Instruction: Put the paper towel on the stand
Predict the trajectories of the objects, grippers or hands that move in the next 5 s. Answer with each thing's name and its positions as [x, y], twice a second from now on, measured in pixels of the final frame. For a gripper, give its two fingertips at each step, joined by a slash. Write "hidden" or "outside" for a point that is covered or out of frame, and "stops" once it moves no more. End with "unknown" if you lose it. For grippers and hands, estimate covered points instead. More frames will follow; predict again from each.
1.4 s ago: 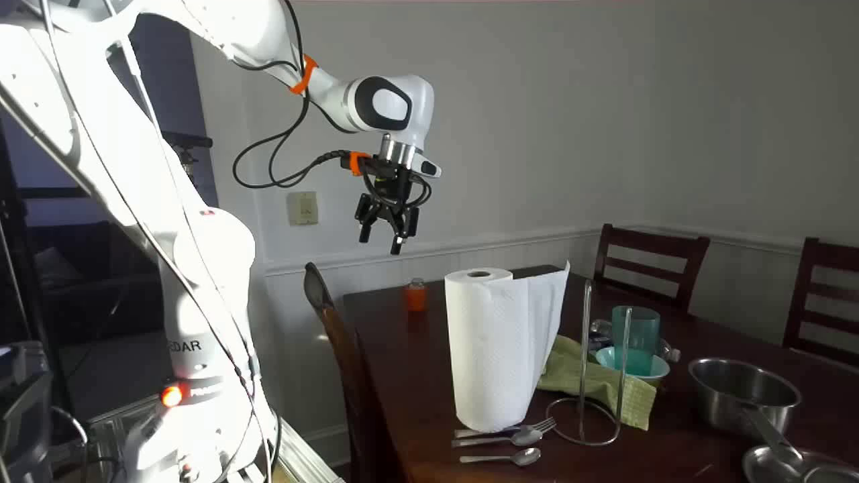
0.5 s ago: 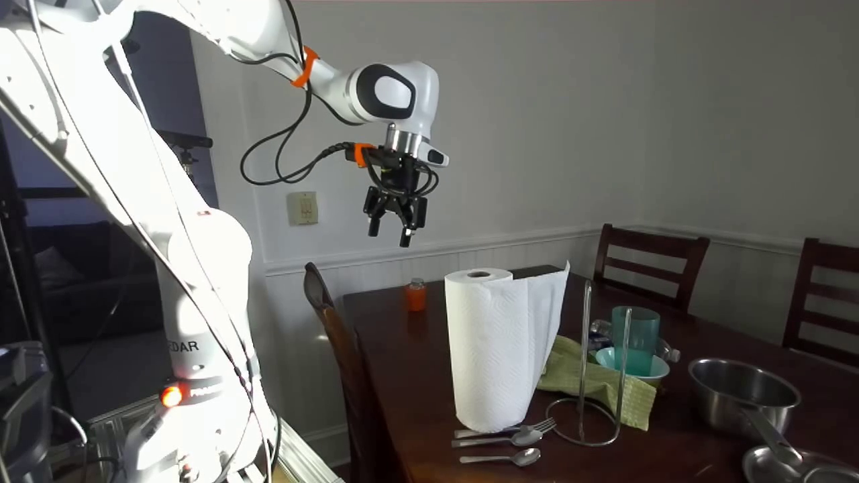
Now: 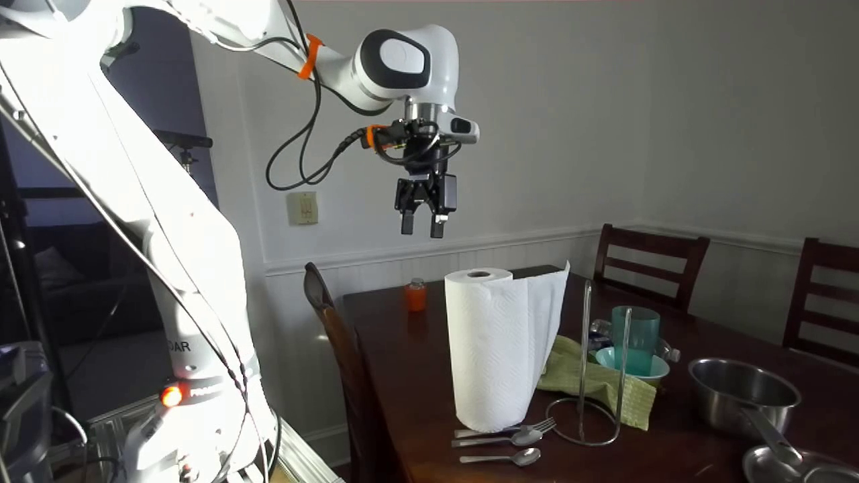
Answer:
white paper towel roll: [491, 349] [491, 349] [491, 349] [491, 349] [491, 349] [491, 349] [493, 337] [495, 324] [494, 286] [524, 222] [560, 184]
gripper: [438, 237]/[410, 235] [445, 243]/[419, 240] [468, 242]/[441, 241] [486, 267]/[460, 261] [500, 281]/[478, 271] [498, 290]/[480, 275] [497, 295]/[484, 282] [492, 288]/[488, 284] [494, 229]/[491, 228] [519, 148]/[515, 148] [554, 103]/[549, 105]

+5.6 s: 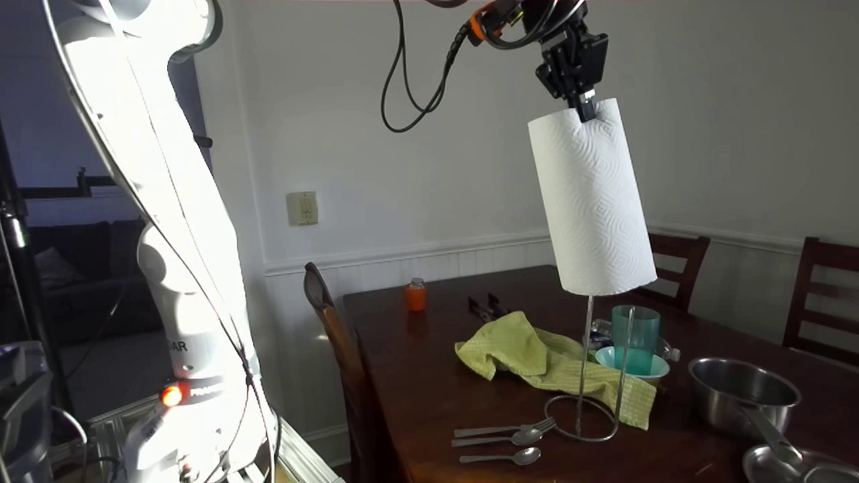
white paper towel roll: [592, 199] [591, 205] [585, 218] [585, 220] [578, 205] [571, 190] [572, 195] [573, 198] [575, 196] [576, 199] [575, 219]
metal wire paper towel stand: [588, 370] [584, 369] [582, 367] [580, 365] [578, 364] [577, 362] [579, 362] [580, 362] [578, 362] stops
gripper: [592, 119]/[586, 121] [594, 128]/[588, 129] [591, 144]/[585, 144] [591, 153]/[586, 153] [588, 122]/[583, 123] [577, 118]/[571, 118] [579, 128]/[574, 128] [584, 125]/[578, 126] [585, 121]/[579, 121] [585, 124]/[579, 124] [586, 148]/[581, 148]

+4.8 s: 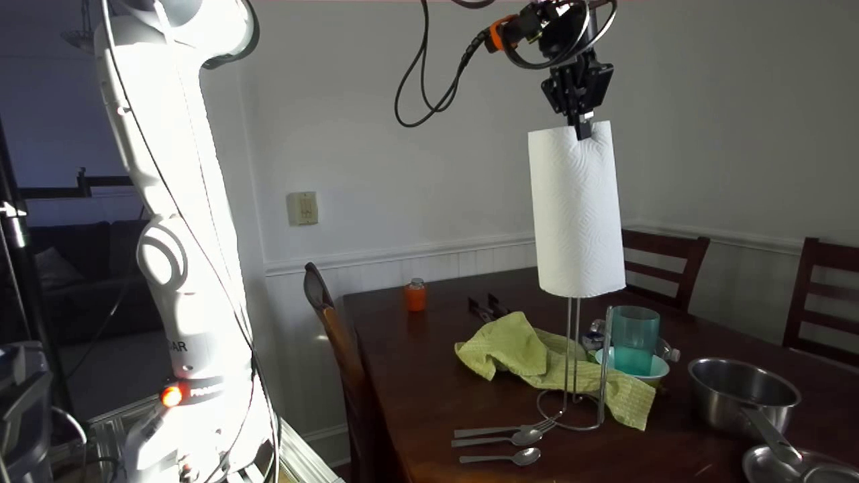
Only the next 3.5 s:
white paper towel roll: [576, 211] [573, 232] [565, 248] [560, 287] [555, 325] [553, 341] stops
metal wire paper towel stand: [574, 362] [569, 358] [560, 356] stops
gripper: [586, 138]/[581, 138] [587, 161]/[581, 161] [583, 182]/[576, 181] [589, 188]/[564, 183] [591, 172]/[554, 167] [573, 151]/[538, 148] stops

